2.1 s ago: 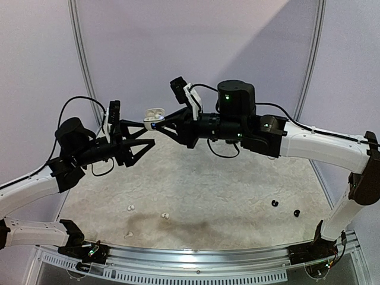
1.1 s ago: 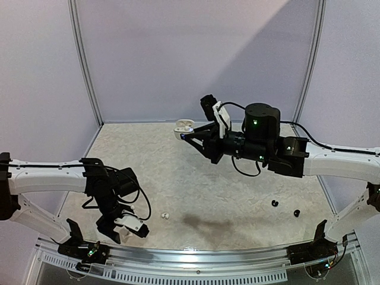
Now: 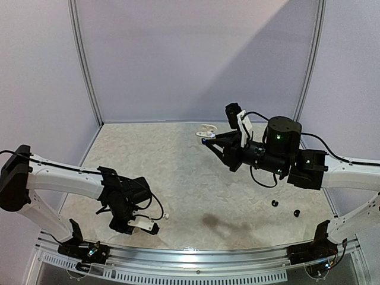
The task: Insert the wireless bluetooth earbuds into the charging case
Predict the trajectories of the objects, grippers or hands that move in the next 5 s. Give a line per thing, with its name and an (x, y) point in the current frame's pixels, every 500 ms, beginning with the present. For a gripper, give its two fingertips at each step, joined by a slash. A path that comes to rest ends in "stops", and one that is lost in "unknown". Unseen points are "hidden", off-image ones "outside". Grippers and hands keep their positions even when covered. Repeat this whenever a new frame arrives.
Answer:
white charging case with blue light: (206, 134) (206, 132) (212, 123) (211, 120) (213, 118) (216, 117) (218, 119) (218, 120) (219, 121) (219, 121) (214, 113)
white stemmed earbud: hidden hidden hidden (165, 180) (165, 178) (164, 178) (162, 179) (161, 180) (161, 180) (162, 169) (167, 131)
robot's left gripper: (133, 228)/(130, 234) (135, 223)/(133, 227) (170, 177)/(171, 180) (166, 177)/(169, 179) (158, 173)/(168, 178) (160, 168)/(168, 172) (160, 173)/(168, 176) (158, 176)/(165, 179) (159, 177)/(164, 179) (162, 174)/(165, 176) (168, 108)/(171, 109)
robot's right gripper: (207, 142)/(211, 138) (205, 141)/(210, 138) (214, 128)/(218, 126) (211, 123)/(215, 122) (215, 123)/(218, 121) (218, 122)/(222, 120) (219, 125)/(222, 123) (220, 126)/(223, 123) (220, 127)/(224, 125) (222, 127)/(226, 125) (219, 120)/(220, 117)

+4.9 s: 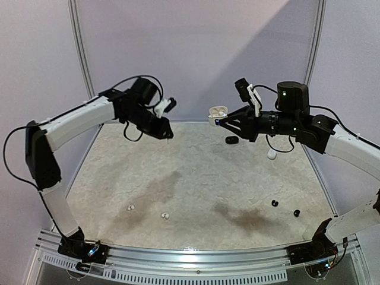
white charging case with blue light: (218, 116) (201, 105) (184, 104) (177, 115) (171, 124) (170, 127) (169, 130) (168, 133) (168, 133) (167, 131) (166, 130)
white stemmed earbud: (168, 138) (164, 108) (161, 96) (163, 110) (164, 121) (163, 124) (162, 127) (161, 130) stops
robot's left gripper: (168, 136)/(171, 137) (162, 65)/(163, 67) (163, 86)/(161, 91) (163, 109)/(161, 115) (165, 113)/(163, 119) (165, 116)/(163, 123) (166, 118)/(163, 124) (163, 125)/(161, 132) (163, 127)/(160, 134) (165, 126)/(159, 140) (163, 121)/(154, 145)
robot's right gripper: (221, 122)/(223, 119) (210, 104)/(211, 100) (187, 115)/(188, 110) (177, 130)/(178, 124) (176, 134)/(177, 127) (175, 137)/(175, 130) (174, 137)/(174, 130) (174, 141)/(174, 134) (173, 141)/(173, 133) (173, 140)/(173, 133) (173, 137)/(173, 129)

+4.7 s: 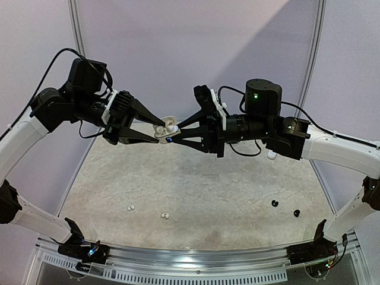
white charging case with blue light: (167, 130) (166, 130) (165, 129) (164, 125) (184, 120) (223, 155) (222, 173) stops
robot's left gripper: (164, 125)/(158, 141) (160, 118)/(151, 142) (159, 81)/(161, 98) (169, 101)/(170, 118) (148, 71)/(157, 94) (127, 119)/(147, 137) (119, 130)/(140, 147) (120, 134)/(141, 150) (123, 138)/(143, 152) stops
robot's right gripper: (173, 139)/(173, 132) (173, 136)/(173, 129) (171, 139)/(171, 132) (166, 135)/(167, 128) (187, 114)/(191, 111) (221, 158)/(225, 159) (217, 166)/(231, 175) (239, 138)/(261, 140) (239, 132)/(259, 131) (225, 129)/(242, 128) (224, 138)/(236, 136)

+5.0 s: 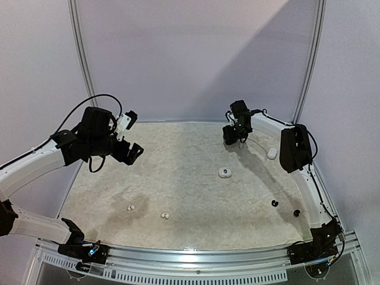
black charging case: (231, 141) (235, 154) (236, 169) (236, 169) (236, 169) (236, 170) (234, 165) (226, 144) hidden hidden (158, 124)
robot's left gripper: (123, 138)/(142, 150) (122, 137)/(141, 149) (121, 135)/(141, 148) (123, 135)/(141, 150) (128, 138)/(144, 154) (128, 138)/(144, 155) (128, 138)/(144, 155) (129, 137)/(145, 153) (151, 122)/(161, 131) (163, 118)/(168, 122) (161, 119)/(163, 122)
robot's right gripper: (224, 138)/(235, 136) (228, 151)/(239, 150) (230, 166)/(243, 166) (229, 168)/(240, 155) (240, 170)/(235, 153) (242, 175)/(236, 163) (239, 175)/(236, 168) (236, 163)/(235, 154) (193, 128)/(196, 115) (171, 129)/(174, 116) (165, 132)/(171, 111)

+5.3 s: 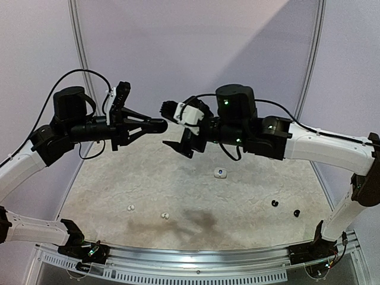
black charging case: (154, 126) (156, 134) (154, 134) (153, 134) (153, 133) (154, 135) (154, 140) (155, 142) stops
robot's left gripper: (151, 121)/(153, 127) (153, 128)/(153, 135) (153, 130)/(152, 142) (151, 136)/(152, 146) (153, 132)/(152, 142) (153, 134)/(152, 140) (153, 140)/(152, 148) (152, 144)/(152, 152) stops
robot's right gripper: (164, 142)/(175, 109) (162, 142)/(167, 123) (159, 145)/(160, 139) (158, 141)/(159, 134) (158, 141)/(159, 134) (158, 143)/(161, 127) (158, 142)/(162, 126) (157, 142)/(163, 129) (160, 141)/(166, 128) (167, 136)/(174, 125) (278, 178)/(294, 179)

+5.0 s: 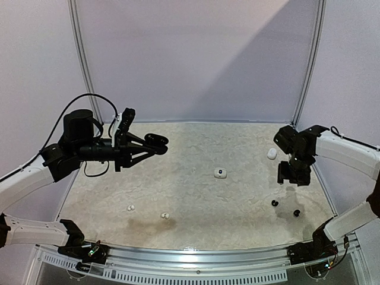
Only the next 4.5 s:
black charging case: (156, 144) (161, 154) (175, 182) (175, 184) (173, 182) (172, 181) (172, 178) stops
black earbud: (296, 213) (296, 213) (296, 213) (296, 213) (296, 213) (294, 213) (290, 214) (273, 217) (251, 214) (236, 211)
robot's left gripper: (153, 146)/(154, 151) (158, 156)/(158, 163) (173, 183)/(170, 189) (173, 184)/(169, 191) (172, 182)/(168, 189) (170, 180)/(167, 187) (170, 177)/(166, 185) stops
robot's right gripper: (281, 182)/(298, 183) (292, 193)/(308, 196) (293, 196)/(308, 198) (291, 202)/(306, 204) (292, 208)/(302, 211) (291, 210)/(296, 212) (287, 212)/(291, 214) (272, 215)/(275, 217) (247, 212)/(251, 214) (224, 204)/(232, 209)

